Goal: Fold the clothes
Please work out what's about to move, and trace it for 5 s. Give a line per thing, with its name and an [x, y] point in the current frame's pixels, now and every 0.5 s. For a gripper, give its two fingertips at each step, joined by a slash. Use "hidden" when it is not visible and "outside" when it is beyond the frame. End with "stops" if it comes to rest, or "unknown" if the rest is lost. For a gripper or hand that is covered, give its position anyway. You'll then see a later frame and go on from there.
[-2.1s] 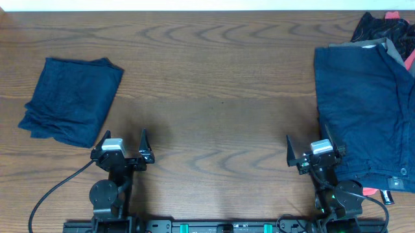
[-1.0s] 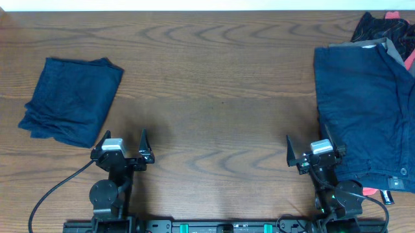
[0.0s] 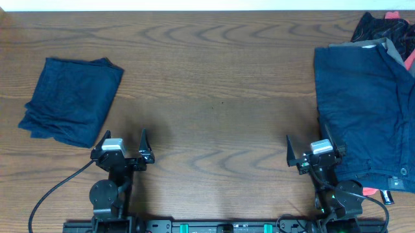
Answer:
navy blue shorts: [368, 116] [368, 116] [368, 116] [368, 116] [368, 116] [368, 116] [363, 117] [327, 111] [297, 101] [293, 98] [293, 98]
gray shorts: [375, 113] [375, 113] [375, 113] [375, 113] [375, 113] [375, 113] [373, 113] [357, 113] [343, 114] stops
black patterned garment: [385, 35] [385, 35] [385, 35] [385, 35] [385, 35] [385, 35] [385, 35] [376, 35] [367, 35] stops
coral red garment: [379, 111] [379, 111] [379, 111] [379, 111] [379, 111] [379, 111] [376, 111] [351, 105] [332, 100] stops
robot's left gripper: [111, 133]/[145, 132] [114, 139]/[146, 136] [112, 143]/[145, 140] [112, 139]/[146, 135] [112, 139]/[146, 135] [112, 139]/[146, 135] [112, 139]/[146, 135] [112, 137]/[145, 133] [115, 131]/[148, 127] [155, 129]/[179, 122] [204, 123]/[225, 121]
robot's right gripper: [288, 136]/[323, 126] [295, 134]/[331, 127] [295, 125]/[330, 117] [307, 113]/[339, 111] [318, 116]/[337, 116] [323, 117]/[331, 117] [326, 114]/[326, 114] [251, 90]/[251, 90] [218, 102]/[246, 98] [325, 117]/[359, 133] [338, 127]/[371, 147]

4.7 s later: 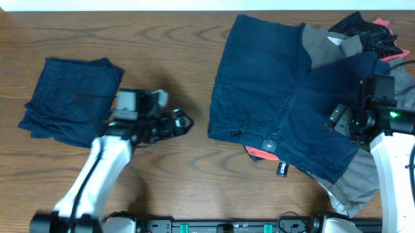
navy blue shorts: [293, 98] [293, 98] [288, 92] [268, 86] [240, 83] [220, 82] [232, 86] [240, 91] [224, 96] [205, 95] [203, 95]
gray shorts: [341, 115] [341, 115] [341, 115] [341, 115] [341, 115] [343, 114] [353, 111] [361, 107] stops
coral red garment: [329, 99] [329, 99] [329, 99] [329, 99] [329, 99] [333, 100] [350, 103] [363, 105] stops
robot's left gripper: [174, 129]/[197, 123] [210, 123]/[231, 119] [219, 109]/[220, 109] [156, 40]/[159, 39] [164, 92]/[182, 79] [208, 131]/[233, 128] [214, 138]/[240, 136] [221, 154]/[223, 153] [196, 151]/[196, 150] [141, 128]/[149, 122] [149, 131]/[170, 121]
robot's right gripper: [337, 123]/[370, 143] [338, 127]/[371, 147] [336, 129]/[364, 145] [306, 131]/[326, 138] [273, 128]/[285, 129] [284, 134]/[291, 135] [366, 161]/[374, 169] [360, 112]/[372, 121] [350, 115]/[362, 124] [347, 116]/[361, 125] [318, 85]/[325, 86]

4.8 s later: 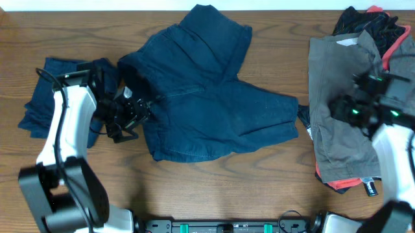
navy blue shorts: [203, 95] [203, 95] [203, 95] [203, 95] [203, 95] [202, 96] [200, 102] [200, 105] stops
gray shorts: [361, 107] [365, 107] [370, 107] [379, 114] stops
black patterned garment: [368, 30] [369, 32] [370, 34] [378, 41] stops
coral red garment: [363, 105] [364, 104] [365, 104] [379, 111] stops
robot's left gripper: [140, 134]/[159, 121] [158, 135]/[180, 128] [157, 132]/[180, 124] [157, 133]/[180, 125] [155, 161]/[179, 147] [160, 155]/[166, 150] [156, 161]/[157, 161] [153, 161]/[154, 161] stops
robot's right gripper: [327, 100]/[333, 102] [315, 83]/[321, 84] [356, 95]/[363, 98] [359, 95]/[372, 100] [307, 99]/[336, 106] [305, 119]/[334, 134] [294, 131]/[316, 148] [270, 147]/[290, 165] [271, 143]/[287, 163] [275, 147]/[285, 159] [281, 159]/[282, 160]

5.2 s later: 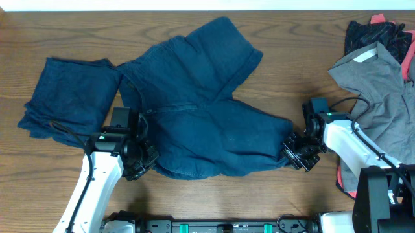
navy blue shorts: [200, 107] [200, 108] [200, 108] [200, 108] [200, 109] [206, 107] [221, 105] [226, 103] [217, 101] [209, 100] [209, 100]
robot's left gripper: [153, 164]/[154, 163] [153, 165]/[154, 164] [153, 165]/[154, 164] [153, 165]/[154, 165] [153, 167]/[154, 166] [164, 168]/[165, 168] [163, 162]/[163, 162] [145, 127]/[145, 127] [144, 114]/[145, 112] [124, 86]/[134, 72] [154, 110]/[164, 101]
robot's right gripper: [280, 160]/[284, 166] [278, 159]/[286, 168] [268, 157]/[277, 169] [276, 157]/[286, 169] [282, 167]/[282, 167] [317, 128]/[317, 128] [334, 95]/[334, 95] [297, 49]/[297, 49] [270, 48]/[270, 48] [268, 44]/[273, 44] [256, 76]/[258, 76]

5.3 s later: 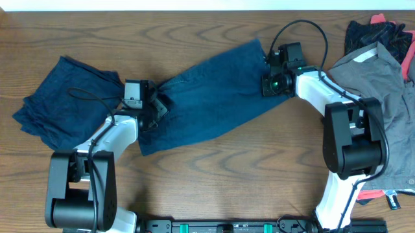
navy blue shorts: [209, 100] [231, 120] [235, 121] [235, 121] [231, 123] [214, 120] [209, 125] [213, 123] [219, 119] [225, 118] [227, 117]
robot's left gripper: [157, 116]/[167, 107] [160, 138]/[180, 127] [145, 151]/[169, 136] [169, 142]/[171, 141] [165, 133]/[165, 132] [166, 115]/[166, 114] [166, 103]/[167, 103] [166, 101]/[167, 101] [189, 94]/[190, 93] [232, 92]/[232, 92] [239, 95]/[240, 95]
robot's right gripper: [265, 90]/[266, 90] [289, 113]/[289, 113] [288, 91]/[319, 96] [285, 90]/[315, 95] [269, 92]/[269, 92] [204, 130]/[204, 130] [190, 141]/[190, 141] [252, 123]/[252, 123] [253, 136]/[253, 136] [251, 138]/[251, 138] [250, 139]/[251, 139]

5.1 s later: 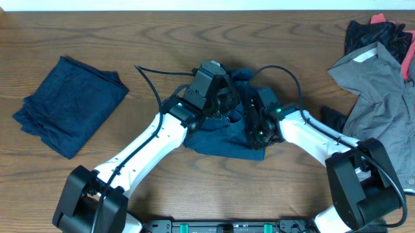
navy blue shorts: [227, 117] [229, 117] [229, 117] [228, 118] [228, 119] [228, 119] [228, 119] [235, 120] [246, 120] [249, 123] [253, 125]
robot's left gripper: [239, 95]/[240, 95] [251, 111]/[263, 107] [193, 76]/[205, 71] [191, 116]/[203, 111] [195, 156]/[210, 147] [188, 91]/[203, 89] [189, 103]/[198, 102] [195, 133]/[203, 131] [195, 98]/[220, 94] [198, 102]/[221, 98] [228, 105]/[229, 105]
robot's right gripper: [253, 142]/[254, 142] [278, 100]/[282, 99] [249, 115]/[252, 114] [250, 158]/[251, 158] [279, 100]/[283, 101] [259, 103]/[260, 104] [247, 133]/[247, 133] [261, 113]/[270, 113] [266, 98]/[280, 97] [266, 105]/[280, 104] [267, 107]/[280, 106]

